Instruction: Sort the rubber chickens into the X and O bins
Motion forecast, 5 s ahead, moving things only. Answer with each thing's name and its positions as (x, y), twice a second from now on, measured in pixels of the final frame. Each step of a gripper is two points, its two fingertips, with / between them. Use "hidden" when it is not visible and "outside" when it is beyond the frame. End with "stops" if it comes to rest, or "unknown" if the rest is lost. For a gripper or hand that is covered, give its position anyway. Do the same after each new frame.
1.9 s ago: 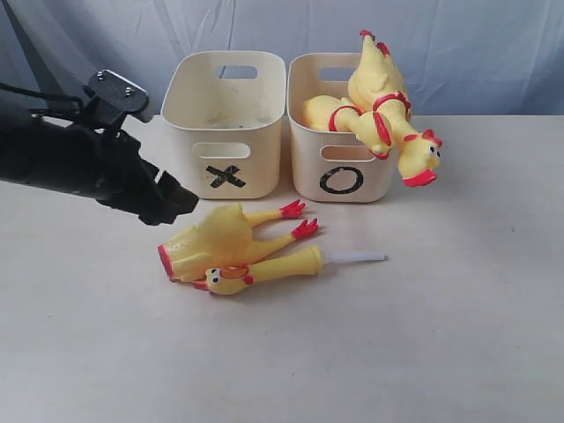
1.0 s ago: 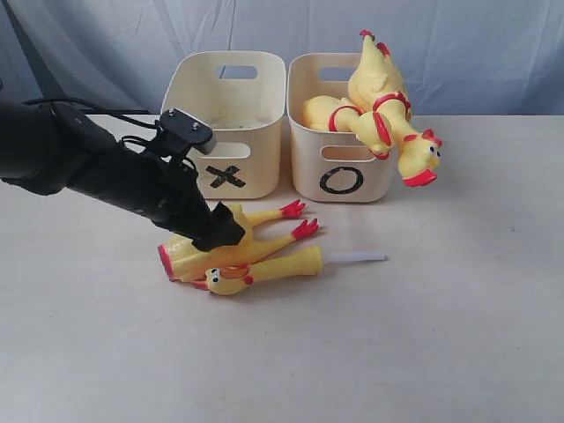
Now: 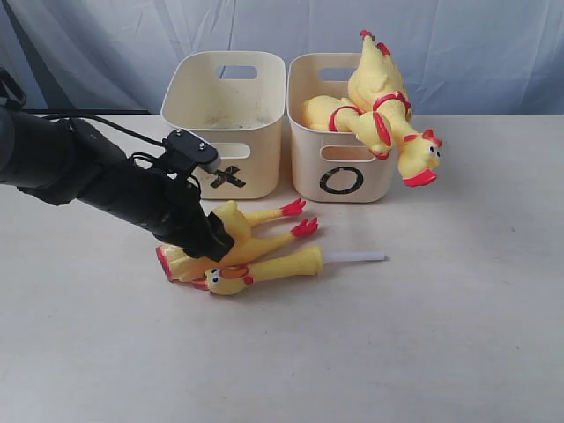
headless yellow rubber chicken body: (226, 241) (211, 229) (194, 94) (201, 76) (209, 57) (216, 53) (222, 72) (220, 85) (220, 99) (226, 132) (228, 142)
rubber chicken head and neck with white tube: (279, 269) (284, 295) stops
robot's left gripper: (209, 231)/(232, 250) (194, 212)/(213, 234) (162, 80)/(194, 93) (123, 17)/(160, 24) (177, 28)/(208, 36) (199, 50)/(226, 55) (203, 65)/(229, 69) (200, 76)/(225, 80) (204, 100)/(227, 103) (197, 97)/(231, 102) (195, 76)/(231, 80)

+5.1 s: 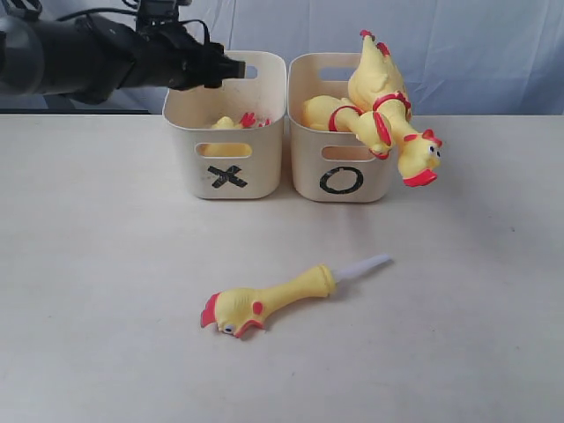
rubber chicken head and neck with white tube: (284, 295) (284, 295) (284, 295) (284, 295) (284, 295) (283, 293) (281, 289) (281, 290) (279, 290) (262, 265) (230, 200)
robot's left gripper: (194, 56)/(230, 61) (237, 67)/(237, 68) (253, 186)/(253, 186) (243, 285)/(243, 286) (248, 301)/(256, 333) (256, 280)/(270, 326) (252, 288)/(261, 334) (253, 292)/(261, 329) (251, 293)/(257, 327) (239, 278)/(244, 313) (186, 227)/(198, 259)

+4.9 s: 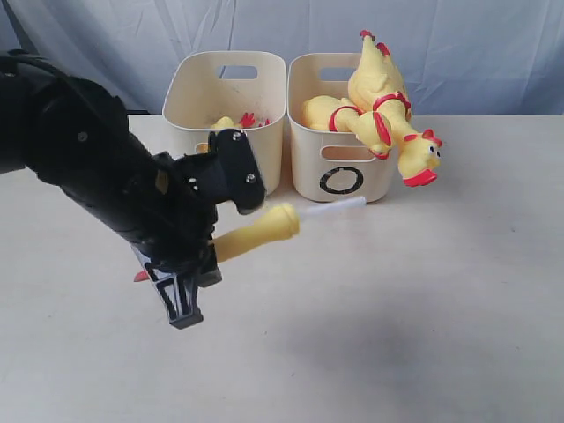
rubber chicken head and neck with white tube: (238, 242) (207, 83) (180, 13) (194, 15) (205, 34) (209, 54) (212, 68) (215, 65) (209, 62) (223, 93) (221, 99)
robot's left gripper: (209, 252)/(215, 286) (201, 117)/(226, 137) outside (195, 24)/(218, 33) (209, 65)/(227, 74) (205, 91)/(221, 103) (205, 93)/(222, 102) (207, 93)/(223, 101) (201, 92)/(217, 99) (198, 90)/(222, 101) (197, 88)/(223, 100)

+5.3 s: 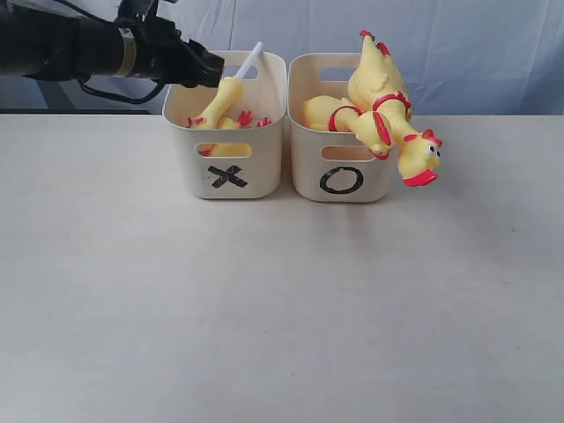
robot's left gripper: (202, 56)/(222, 65) (171, 17)/(171, 17) (94, 18)/(94, 18) (31, 39)/(32, 39) outside outside outside stops

